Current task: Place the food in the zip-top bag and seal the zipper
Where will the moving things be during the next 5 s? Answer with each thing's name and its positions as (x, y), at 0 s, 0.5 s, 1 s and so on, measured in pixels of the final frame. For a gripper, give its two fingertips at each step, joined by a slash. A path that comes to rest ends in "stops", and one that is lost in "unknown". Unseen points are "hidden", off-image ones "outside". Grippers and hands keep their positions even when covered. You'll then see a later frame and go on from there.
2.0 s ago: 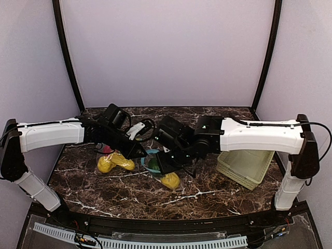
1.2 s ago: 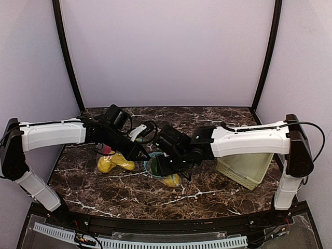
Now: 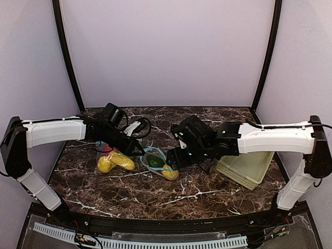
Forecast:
clear zip-top bag with blue zipper: (159, 164) (158, 164) (158, 164) (159, 171) (159, 178) (160, 185) (160, 187) (160, 188) (161, 190) (161, 192) (160, 193)
yellow lemon: (170, 172) (170, 172) (170, 172) (170, 180) (169, 189) (169, 197) (169, 198) (169, 199) stops
dark green avocado: (156, 162) (156, 162) (156, 162) (156, 170) (157, 178) (157, 185) (157, 186) (157, 187) (157, 189) (156, 192) (155, 193)
left gripper: (144, 155)/(145, 153) (144, 155)/(145, 153) (144, 155)/(145, 153) (149, 163)/(150, 157) (154, 171)/(155, 161) (159, 180)/(160, 165) (172, 188)/(174, 179) (174, 191)/(177, 185) (175, 192)/(178, 188) stops
right gripper: (172, 170)/(167, 161) (176, 179)/(174, 172) (175, 177)/(173, 171) (175, 183)/(174, 178) (175, 189)/(174, 185) (174, 194)/(175, 192) (174, 195)/(175, 193) (175, 196)/(175, 194) (176, 197)/(177, 195) (178, 197)/(179, 195) (179, 195)/(179, 193)

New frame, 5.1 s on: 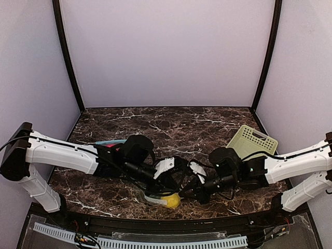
clear zip-top bag with blue zipper: (160, 193) (160, 193) (161, 193) (162, 193) (167, 191) (173, 187) (179, 182) (182, 182) (181, 182) (180, 182) (180, 184)
yellow lemon: (171, 200) (173, 197) (174, 196) (176, 194) (181, 191) (185, 187) (190, 182) (192, 182) (191, 183) stops
dark green avocado: (155, 193) (155, 195) (155, 196) (156, 197) (160, 196) (165, 192) (170, 187) (172, 186) (171, 187) stops
left gripper: (177, 191)/(178, 189) (178, 187)/(179, 185) (175, 186)/(176, 184) (172, 184)/(173, 182) (166, 184)/(167, 182) (163, 182)/(164, 180) (160, 180)/(161, 178) (159, 180)/(160, 178) (157, 180)/(158, 178) (153, 169)/(154, 167) (135, 149)/(137, 146)
right gripper: (179, 195)/(179, 192) (180, 190)/(181, 188) (182, 187)/(183, 185) (186, 183)/(186, 181) (191, 180)/(191, 177) (197, 175)/(197, 173) (202, 171)/(202, 169) (205, 171)/(205, 169) (202, 172)/(203, 169) (201, 168)/(198, 163) (213, 156)/(207, 150)

